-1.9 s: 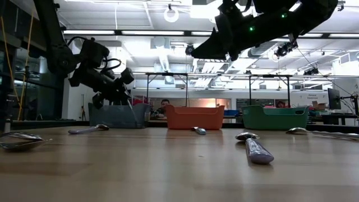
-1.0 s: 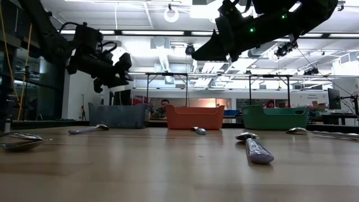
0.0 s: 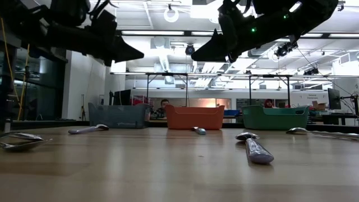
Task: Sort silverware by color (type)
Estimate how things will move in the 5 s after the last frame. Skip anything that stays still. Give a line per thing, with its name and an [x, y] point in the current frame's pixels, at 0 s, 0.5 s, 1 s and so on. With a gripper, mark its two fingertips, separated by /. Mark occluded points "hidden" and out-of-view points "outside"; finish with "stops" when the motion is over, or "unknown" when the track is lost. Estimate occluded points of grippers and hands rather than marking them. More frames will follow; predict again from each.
robot's left gripper: [144, 56]/[144, 56] [143, 67]/[143, 67] [145, 75]/[145, 75] [146, 77]/[146, 77] [146, 77]/[146, 77] [146, 77]/[146, 77] [146, 77]/[146, 77] [146, 78]/[146, 78] [146, 79]/[146, 79] [147, 81]/[147, 81] [147, 82]/[147, 82]
robot's right gripper: [192, 57]/[194, 58] [195, 62]/[196, 63] [247, 52]/[247, 52] [280, 75]/[280, 77] outside outside outside outside outside [309, 65]/[305, 68] outside

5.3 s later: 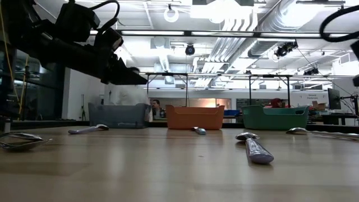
purple-handled metal spoon: hidden hidden hidden [356, 98] [292, 82] [212, 84] [195, 105] hidden hidden hidden hidden
robot's right gripper: outside outside outside outside [318, 77]/[317, 77] [212, 86]/[212, 86] [198, 106]/[198, 106] [198, 119]/[199, 118] [184, 97]/[184, 97] [164, 89]/[164, 89] [193, 57]/[193, 57]

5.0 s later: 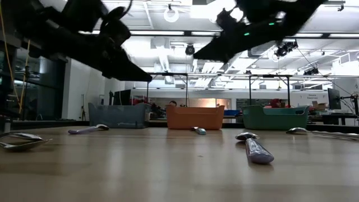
blue-handled metal spoon: [16, 145] [16, 145] [16, 145] [16, 145] [16, 145] [14, 145] [37, 74] [124, 40] [175, 25] [188, 22] [195, 22]
robot's left gripper: [151, 79]/[151, 79] [129, 74]/[129, 74] [60, 80]/[57, 80] [2, 81]/outside outside outside outside [141, 32]/[140, 28] [179, 34]/[180, 32] [199, 20]/[200, 18] [199, 24]/[200, 20]
robot's right gripper: [193, 57]/[193, 57] [215, 51]/[215, 51] [218, 49]/[218, 49] [220, 52]/[220, 52] [220, 54]/[220, 54] [220, 55]/[220, 55] [223, 57]/[223, 57] [225, 54]/[224, 55] [211, 18]/[209, 29] [186, 1]/[187, 17] [186, 9]/[186, 11]

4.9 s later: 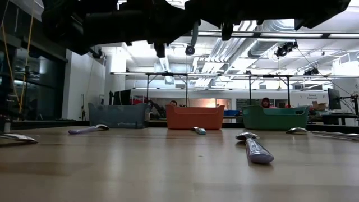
blue-handled metal spoon: [196, 20] [213, 42] [253, 77] [277, 105] hidden hidden hidden hidden hidden hidden hidden
robot's left gripper: [200, 20]/[200, 17] [197, 41]/[200, 34] [197, 44]/[200, 37] [197, 44]/[200, 38] [198, 43]/[201, 36] [198, 43]/[201, 36] [197, 51]/[200, 45] [196, 57]/[199, 53] [195, 61]/[198, 57] stops
robot's right gripper: [186, 7]/[186, 8] [192, 30]/[192, 31] [248, 77]/[248, 77] [267, 104]/[267, 104] [272, 116]/[272, 116] [273, 118]/[273, 115] [264, 98]/[264, 96] [240, 79]/[240, 79] [246, 73]/[246, 73] [269, 110]/[269, 110] [311, 119]/[311, 119]

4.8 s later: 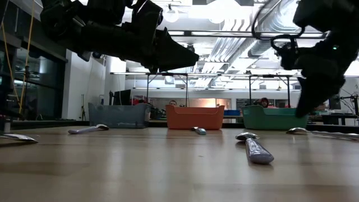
grey-handled metal spoon: [324, 134] [324, 134] [324, 134] [277, 110] [232, 66] [214, 29] [210, 25] [202, 30] [194, 36] [166, 62] [138, 89]
robot's left gripper: [195, 62]/[198, 59] [195, 62]/[198, 58] [195, 62]/[198, 58] [195, 62]/[198, 58] [195, 61]/[198, 56] [209, 30]/[212, 20] [218, 19]/[222, 9] [219, 20]/[219, 19] [198, 39]/[198, 38] [135, 69]/[135, 68] [127, 87]/[127, 87]
robot's right gripper: [297, 117]/[297, 117] [311, 124]/[317, 123] [306, 136]/[310, 135] [274, 121]/[274, 121] [215, 54]/[215, 54] [207, 9]/[207, 9] [208, 3]/[208, 3] [207, 6]/[207, 9] [208, 26]/[212, 32] stops

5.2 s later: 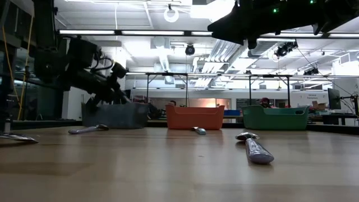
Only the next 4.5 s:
grey-handled metal spoon: [127, 99] [131, 89] [129, 75] [113, 75] [111, 98] [111, 109] hidden hidden hidden hidden
robot's left gripper: [125, 96]/[126, 95] [135, 81]/[135, 80] [133, 77]/[133, 76] [116, 80]/[116, 80] [114, 101]/[114, 101] [116, 117]/[116, 118] [122, 114]/[122, 115] [123, 112]/[123, 112] [124, 110]/[124, 111] [124, 104]/[123, 105]

